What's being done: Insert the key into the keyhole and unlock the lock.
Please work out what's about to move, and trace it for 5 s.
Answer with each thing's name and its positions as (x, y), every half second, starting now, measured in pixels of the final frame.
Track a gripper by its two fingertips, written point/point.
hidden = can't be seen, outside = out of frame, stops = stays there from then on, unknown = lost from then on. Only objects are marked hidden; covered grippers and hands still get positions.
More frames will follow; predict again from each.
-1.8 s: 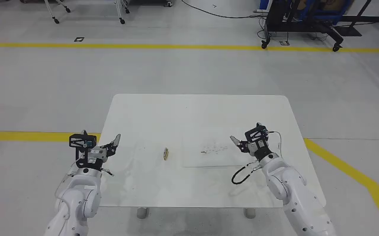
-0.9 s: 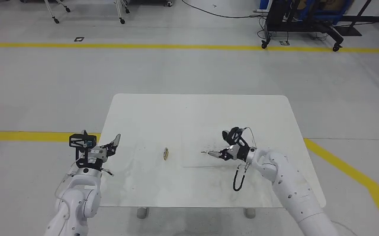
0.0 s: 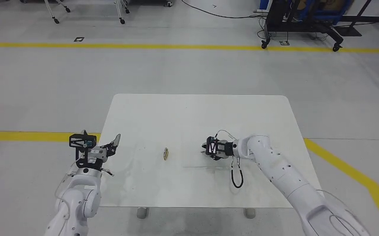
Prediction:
small silver key: (204, 152) (203, 149) (202, 150) (203, 150) (203, 150) (203, 150) (203, 150) (202, 143) (203, 131) (209, 123) (209, 122)
robot's left gripper: (87, 131)/(125, 136) (87, 131)/(125, 136) (87, 131)/(125, 136) (108, 118)/(143, 131) (172, 115)/(192, 142) (176, 120)/(190, 146) (173, 118)/(189, 143) (149, 98)/(177, 120) (150, 99)/(177, 121) (155, 99)/(184, 117) (171, 106)/(183, 113)
robot's right gripper: (202, 154)/(203, 146) (201, 150)/(201, 150) (200, 151)/(200, 151) (200, 151)/(200, 151) (200, 151)/(200, 151) (200, 151)/(200, 151) (200, 151)/(200, 151) (200, 151)/(200, 151) (207, 125)/(207, 125) (211, 122)/(211, 122) (212, 119)/(212, 118)

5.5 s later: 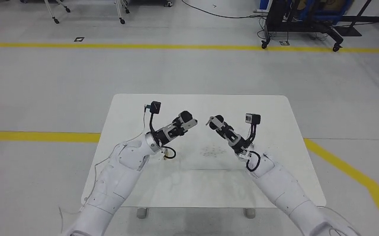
small silver key: (208, 122) (206, 121) (204, 120) (201, 119) (198, 118) (198, 119) (199, 124) (199, 128) (200, 133) (203, 130) (206, 127)
robot's left gripper: (191, 115)/(195, 123) (202, 121)/(203, 123) (203, 123)/(204, 124) (199, 119)/(199, 119) (195, 116)/(195, 116) (195, 116)/(195, 117) (197, 129)/(197, 129) (198, 130)/(198, 130) (198, 130)/(198, 130) (192, 126)/(198, 134) (162, 127)/(183, 146)
robot's right gripper: (212, 118)/(212, 118) (207, 118)/(207, 118) (206, 119)/(206, 119) (204, 120)/(204, 120) (204, 121)/(202, 121) (205, 127)/(202, 126) (203, 137)/(203, 131) (200, 134)/(201, 131) (201, 132)/(201, 132) (208, 126)/(208, 126) (208, 126)/(208, 126)

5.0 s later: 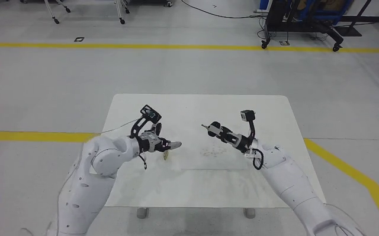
small silver key: (206, 127) (206, 127) (206, 127) (206, 127) (206, 127) (206, 127) (205, 126) (204, 124) (203, 123) (197, 121) (192, 117)
brass padlock: (166, 154) (166, 154) (166, 154) (168, 153) (168, 153) (169, 155) (175, 147) (180, 140) (186, 133) (188, 130) (189, 133)
robot's left gripper: (162, 127)/(183, 146) (156, 144)/(178, 163) (160, 148)/(175, 160) (168, 155)/(168, 155) (168, 154)/(170, 156) (165, 150)/(175, 159) (170, 154)/(171, 155) (171, 147)/(172, 147) (185, 131)/(185, 131) (187, 127)/(187, 127) (188, 132)/(188, 132)
robot's right gripper: (208, 126)/(208, 126) (208, 126)/(208, 126) (208, 126)/(208, 126) (208, 126)/(208, 126) (208, 126)/(208, 126) (208, 126)/(208, 126) (208, 126)/(208, 126) (208, 126)/(208, 126) (205, 123)/(205, 123) (198, 122)/(198, 122) (197, 114)/(197, 114)

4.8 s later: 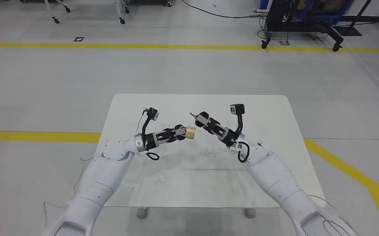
small silver key: (194, 116) (189, 119) (188, 122) (192, 121) (197, 121) (194, 126) (200, 133) (198, 135) (201, 135) stops
brass padlock: (188, 133) (189, 135) (182, 135) (180, 129) (179, 123) (182, 127) (186, 126) (188, 127) (190, 132) (193, 135) (193, 135)
robot's left gripper: (187, 130)/(187, 130) (188, 132)/(188, 131) (185, 128)/(185, 128) (185, 127)/(185, 127) (182, 117)/(182, 116) (184, 123)/(184, 123) (189, 123)/(189, 123) (190, 124)/(190, 124) (193, 130)/(193, 129) (197, 135)/(197, 134) (196, 133)/(196, 133)
robot's right gripper: (197, 116)/(197, 116) (192, 119)/(191, 119) (190, 123)/(190, 123) (193, 120)/(193, 120) (200, 120)/(200, 120) (196, 125)/(196, 125) (202, 134)/(202, 134) (200, 135)/(200, 134) (202, 135)/(202, 135) (200, 141)/(200, 141) (204, 137)/(203, 136)

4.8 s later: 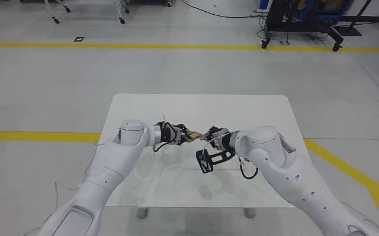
small silver key: (201, 137) (200, 139) (200, 139) (200, 139) (199, 137) (199, 127) (197, 119) (195, 121) (196, 123) (197, 123) (198, 121)
brass padlock: (193, 135) (194, 136) (194, 136) (195, 136) (196, 134) (194, 125) (191, 117) (190, 118) (191, 120) (192, 121) (194, 119)
robot's left gripper: (196, 133)/(196, 133) (196, 133)/(196, 133) (197, 134)/(197, 134) (198, 135)/(198, 134) (198, 134)/(198, 134) (197, 131)/(197, 131) (191, 112)/(191, 112) (192, 114)/(192, 114) (193, 117)/(193, 116) (194, 118)/(194, 117) (192, 115)/(192, 114)
robot's right gripper: (203, 136)/(203, 136) (202, 138)/(202, 138) (201, 138)/(201, 138) (201, 139)/(201, 139) (201, 140)/(199, 134) (210, 149)/(202, 116) (199, 140)/(212, 105) (198, 133)/(205, 116) (194, 131)/(200, 116) (197, 124)/(197, 124) (200, 122)/(201, 122)

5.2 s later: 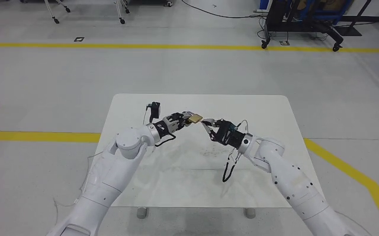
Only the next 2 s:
small silver key: (199, 120) (197, 120) (203, 135) (198, 157) (195, 157)
brass padlock: (194, 118) (191, 116) (198, 129) (195, 152) (193, 152)
robot's left gripper: (192, 114)/(192, 113) (189, 110)/(189, 110) (197, 123)/(197, 123) (195, 147)/(196, 147) (186, 150)/(203, 139)
robot's right gripper: (201, 122)/(201, 122) (197, 130)/(204, 117) (226, 124)/(250, 97) (230, 123)/(255, 96) (230, 123)/(255, 96)

